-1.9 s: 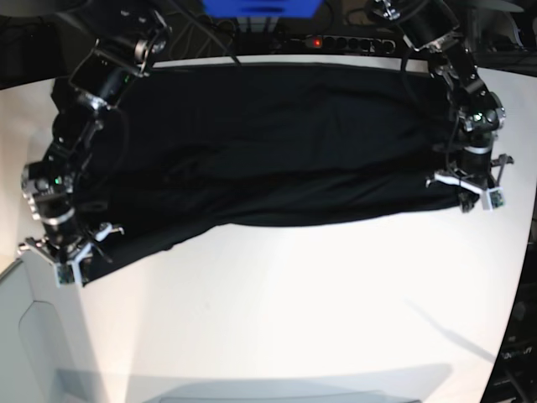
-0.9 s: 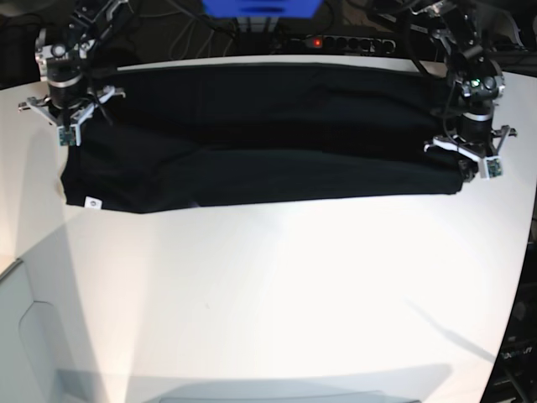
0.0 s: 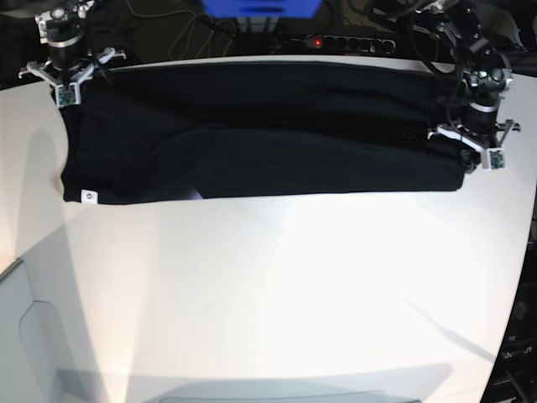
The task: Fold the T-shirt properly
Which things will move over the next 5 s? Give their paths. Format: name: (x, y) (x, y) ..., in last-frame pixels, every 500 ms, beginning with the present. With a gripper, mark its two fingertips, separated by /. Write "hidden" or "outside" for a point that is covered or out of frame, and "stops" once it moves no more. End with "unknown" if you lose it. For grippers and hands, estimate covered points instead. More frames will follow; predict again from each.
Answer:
robot's left gripper: (467, 168)/(466, 168) (465, 164)/(465, 164) (471, 160)/(471, 160) (464, 148)/(464, 148) (464, 148)/(463, 148) (459, 142)/(459, 142) (460, 143)/(459, 143) (459, 142)/(458, 142) (459, 140)/(458, 140) (469, 133)/(451, 135) (469, 126)/(446, 129)
robot's right gripper: (80, 103)/(78, 103) (84, 100)/(82, 100) (60, 105)/(58, 105) (68, 130)/(66, 130) (68, 146)/(67, 146) (58, 132)/(56, 132) (58, 148)/(57, 147) (80, 133)/(79, 133) (79, 145)/(78, 145) (82, 138)/(72, 137) (82, 138)/(72, 137)

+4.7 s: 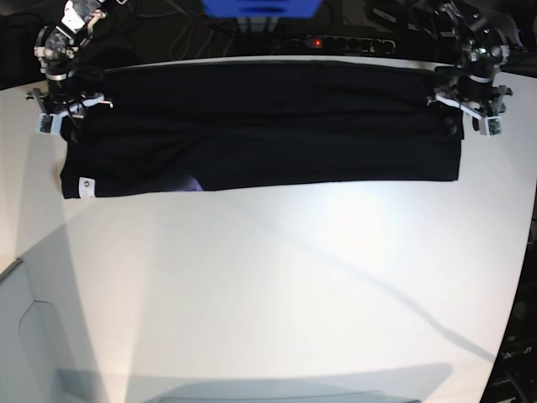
black T-shirt with sun print: (256, 126) (256, 126) (256, 126) (257, 128) (252, 131) (233, 133) (221, 133) (216, 133) stops
robot's left gripper: (472, 130)/(448, 132) (466, 122)/(443, 125) (458, 122)/(444, 124) (456, 129)/(453, 130) (439, 156)/(436, 156) (326, 132)/(323, 131) (271, 126)/(268, 125) (259, 131)/(256, 130) (246, 139)/(244, 138) (237, 141)/(229, 137) (253, 153)/(231, 136)
robot's right gripper: (82, 138)/(72, 137) (82, 138)/(72, 137) (82, 139)/(72, 138) (89, 145)/(79, 144) (92, 148)/(82, 147) (93, 148)/(82, 147) (94, 147)/(84, 146) (95, 147)/(84, 146) stops

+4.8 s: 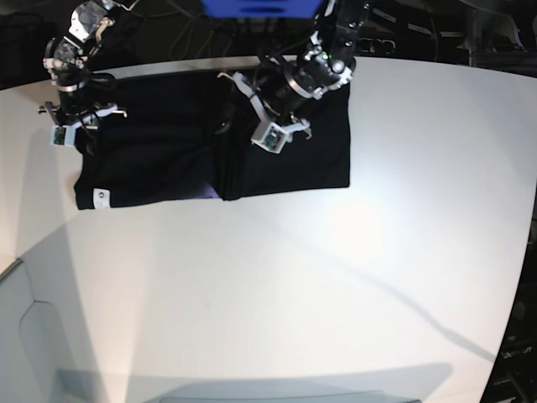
robot's left gripper: (240, 141)/(219, 126) (326, 162)/(302, 153) (362, 165)/(340, 159) (248, 105)/(237, 94) (216, 113)/(207, 101) (374, 157)/(360, 153) (447, 148)/(435, 148) (443, 147)/(431, 146) (437, 135)/(426, 135) (423, 134)/(412, 135) (423, 135)/(412, 135)
robot's right gripper: (98, 150)/(87, 149) (98, 150)/(87, 149) (97, 162)/(75, 161) (96, 163)/(74, 162) (96, 162)/(74, 161) (89, 163)/(66, 162) (91, 158)/(71, 154) (92, 156)/(75, 152) (101, 153)/(99, 153) (91, 166)/(89, 166) (102, 159)/(78, 158)

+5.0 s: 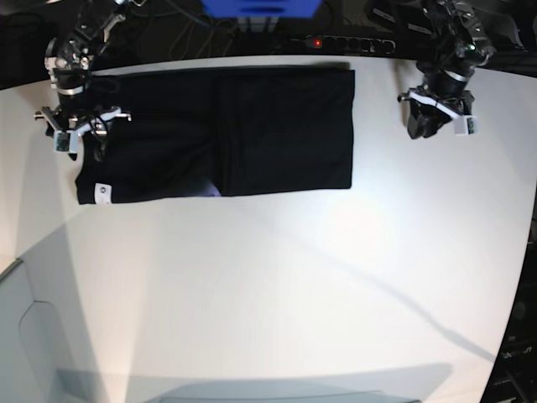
black T-shirt with sun print: (217, 133) (217, 134) (216, 134) (216, 136) (208, 132) (209, 133) (222, 134) (251, 134) (270, 134) (275, 133) (277, 132)
robot's left gripper: (423, 135)/(412, 135) (424, 135)/(413, 135) (424, 135)/(413, 135) (423, 135)/(413, 135) (395, 145)/(384, 144) (362, 155)/(352, 153) (345, 163)/(335, 161) (350, 165)/(340, 164) (351, 166)/(341, 165) (358, 167)/(348, 166) (394, 153)/(384, 153)
robot's right gripper: (102, 159)/(78, 158) (100, 157)/(73, 155) (107, 154)/(82, 150) (103, 155)/(99, 155) (91, 150)/(87, 150) (94, 170)/(89, 171) (171, 170)/(166, 171) (267, 159)/(262, 163) (321, 139)/(317, 143) (342, 127)/(339, 132) (341, 130)/(338, 135)

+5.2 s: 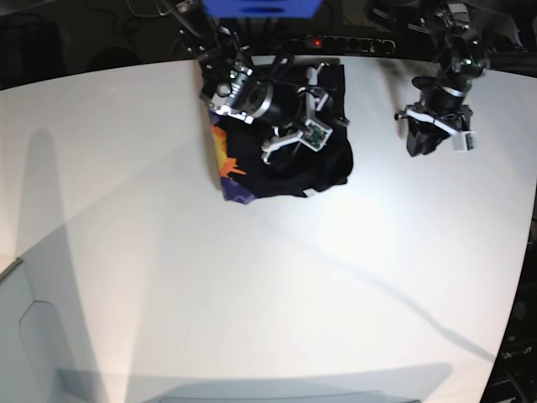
robot's left gripper: (421, 152)/(410, 153) (434, 150)/(423, 152) (434, 151)/(423, 153) (434, 151)/(423, 153) (434, 152)/(424, 153) (434, 152)/(424, 153) (434, 152)/(424, 153) (434, 151)/(424, 152) (434, 151)/(424, 152) (434, 150)/(423, 152) (424, 154)/(400, 155)
robot's right gripper: (346, 124)/(334, 142) (310, 172)/(290, 194) (288, 154)/(268, 174) (283, 152)/(276, 159) (319, 109)/(318, 111) (326, 75)/(322, 84) (324, 84)/(317, 101) (322, 107)/(314, 125) (260, 171)/(247, 183) (229, 184)/(216, 193) (223, 206)/(208, 216)

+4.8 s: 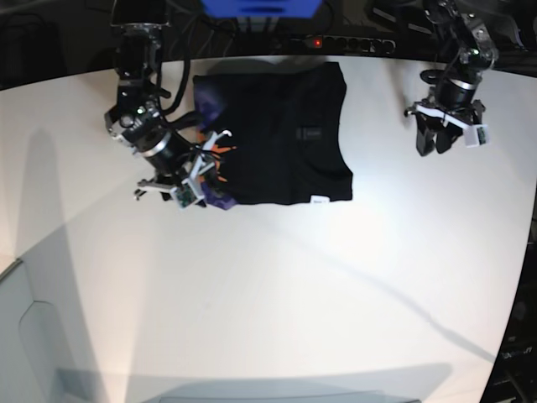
black T-shirt with sun print: (272, 137) (272, 137) (272, 137) (272, 139) (250, 153) (228, 163) (212, 167) (210, 164) (216, 161) stops
robot's left gripper: (436, 151)/(420, 152) (370, 143)/(346, 142) (340, 135)/(318, 134) (330, 143)/(326, 143) (292, 180)/(289, 177) (246, 214)/(244, 210) (217, 204)/(216, 199) (217, 221)/(214, 192) (241, 268)/(232, 233) (407, 291)/(373, 272) (490, 165)/(459, 165)
robot's right gripper: (221, 192)/(207, 201) (221, 206)/(206, 216) (220, 205)/(205, 215) (212, 202)/(197, 211) (116, 215)/(100, 217) (57, 184)/(42, 182) (52, 174)/(37, 171) (53, 175)/(38, 171) (54, 173)/(39, 170) (119, 156)/(107, 158) (166, 151)/(164, 151)

